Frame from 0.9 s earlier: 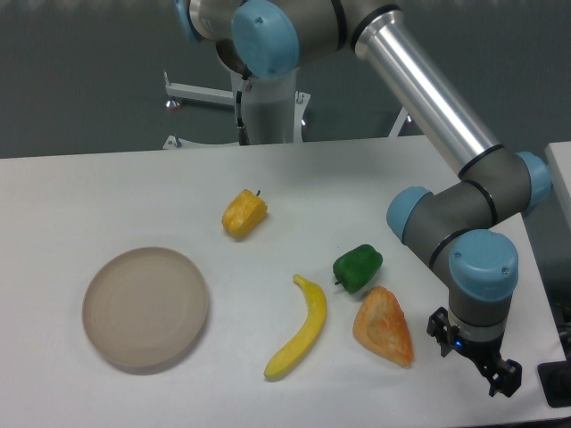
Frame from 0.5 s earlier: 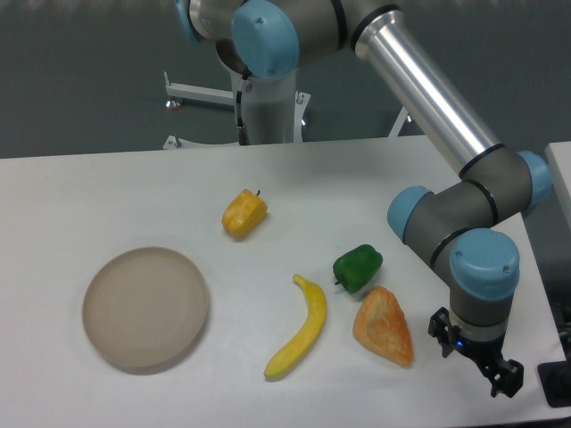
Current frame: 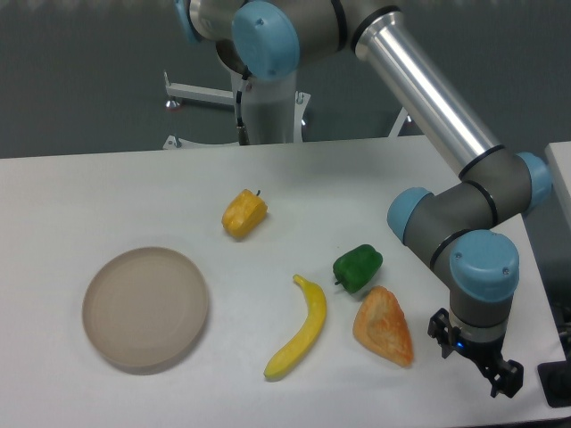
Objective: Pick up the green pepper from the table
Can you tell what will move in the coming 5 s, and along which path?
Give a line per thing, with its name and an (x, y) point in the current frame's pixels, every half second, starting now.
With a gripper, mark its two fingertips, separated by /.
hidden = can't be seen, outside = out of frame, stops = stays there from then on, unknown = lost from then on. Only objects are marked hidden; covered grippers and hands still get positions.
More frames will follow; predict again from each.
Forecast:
robot gripper: (444, 357)/(493, 396) (440, 358)/(492, 392) (418, 320)/(468, 355) (396, 283)/(444, 317) (378, 263)/(424, 297) (363, 255)/(405, 290) (348, 248)/(387, 283) (345, 248)/(384, 282) (342, 249)/(381, 282) (338, 247)/(377, 280) (343, 252)/(376, 280)

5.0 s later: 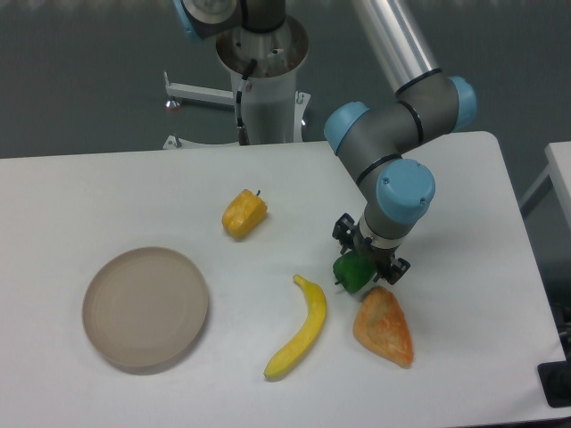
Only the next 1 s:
green pepper: (358, 268) (362, 272) (392, 279)
robot gripper: (343, 252)/(376, 280) (352, 257)/(380, 277) (381, 261)/(412, 283)

